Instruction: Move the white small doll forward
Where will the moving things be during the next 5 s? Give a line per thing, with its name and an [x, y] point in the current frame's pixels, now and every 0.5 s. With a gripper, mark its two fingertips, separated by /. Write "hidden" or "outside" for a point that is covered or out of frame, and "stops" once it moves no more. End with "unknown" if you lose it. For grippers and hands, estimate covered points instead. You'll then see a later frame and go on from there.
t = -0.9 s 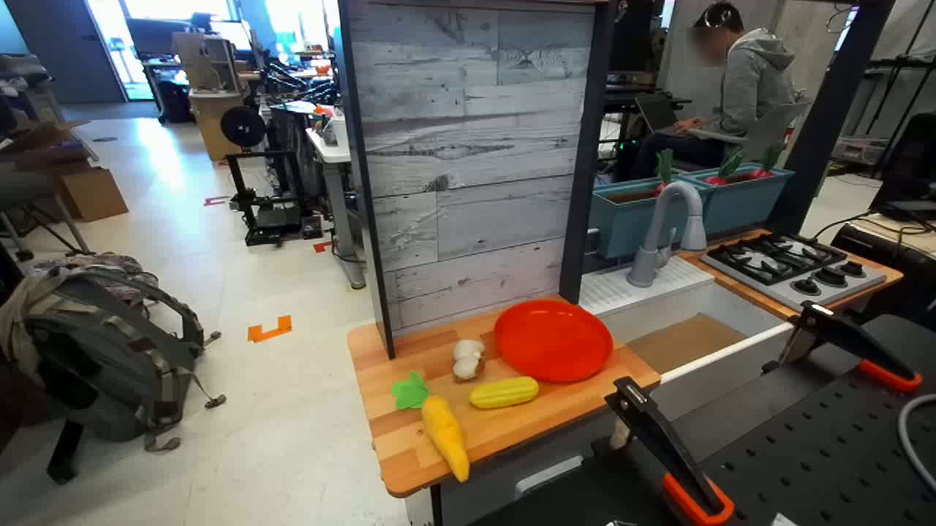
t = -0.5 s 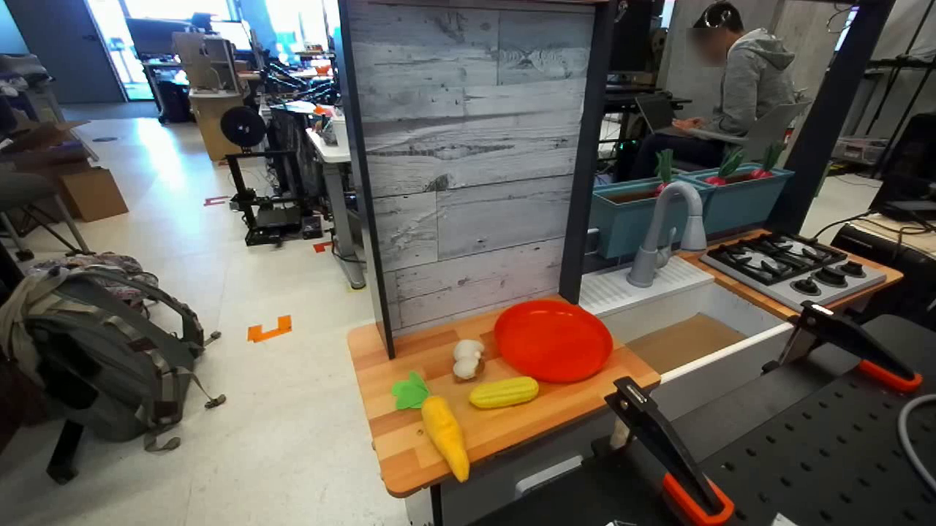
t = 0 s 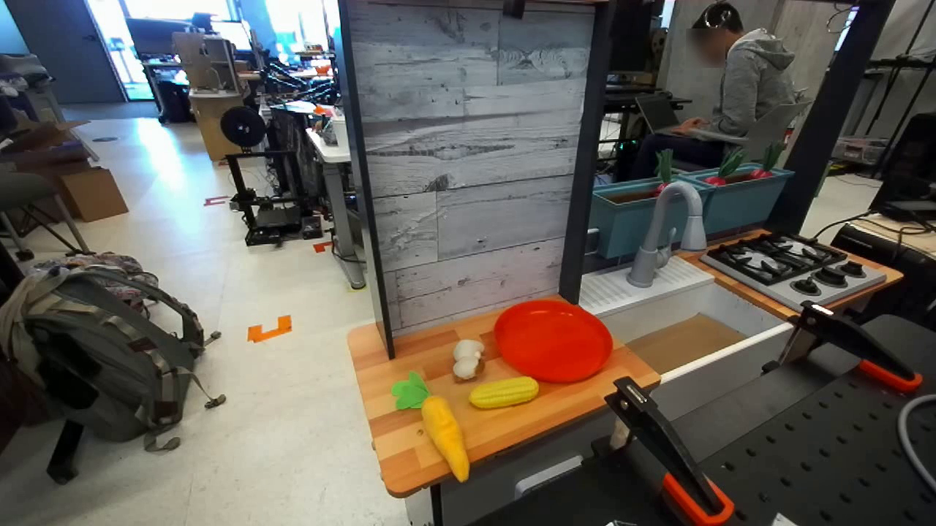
small white plush doll: [468, 359] [468, 359] [468, 359] [468, 359] [468, 359] [461, 360] [453, 360] [449, 357] [475, 361] [497, 383] [519, 406]
gripper: [616, 40]/[519, 22] [580, 171]/[495, 177] [541, 260]/[464, 265] [517, 309]/[448, 311] [493, 346]/[429, 347] [485, 356]/[428, 357] [460, 356]/[438, 356] [438, 348]/[431, 348] [471, 352]/[463, 353] [509, 381]/[501, 382] [516, 402]/[508, 404]

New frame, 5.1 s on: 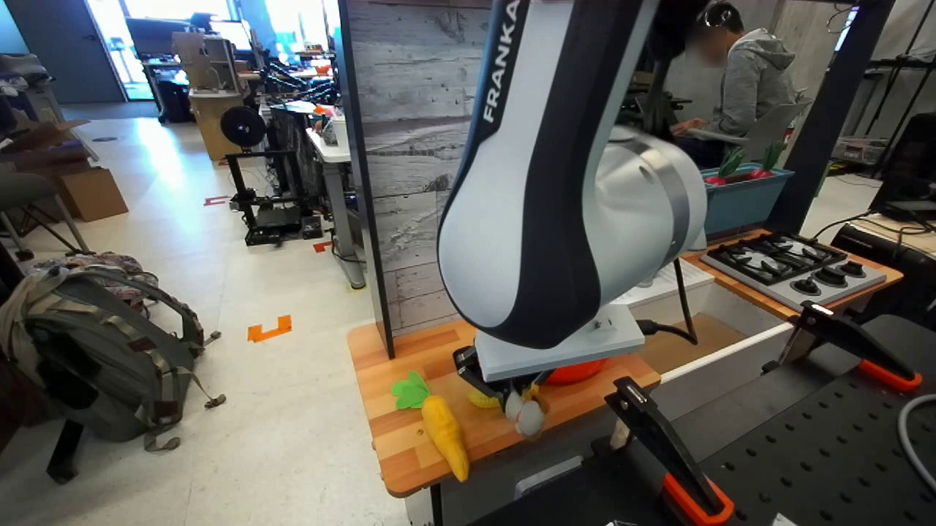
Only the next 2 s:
small white plush doll: [525, 412] [516, 408] [507, 404] stops
yellow toy corn: [505, 392] [507, 384] [509, 377] stops
gripper: [513, 404]/[505, 406] [503, 403]/[495, 405] [506, 390]/[475, 398] [506, 353]/[443, 366] [500, 310]/[431, 319]

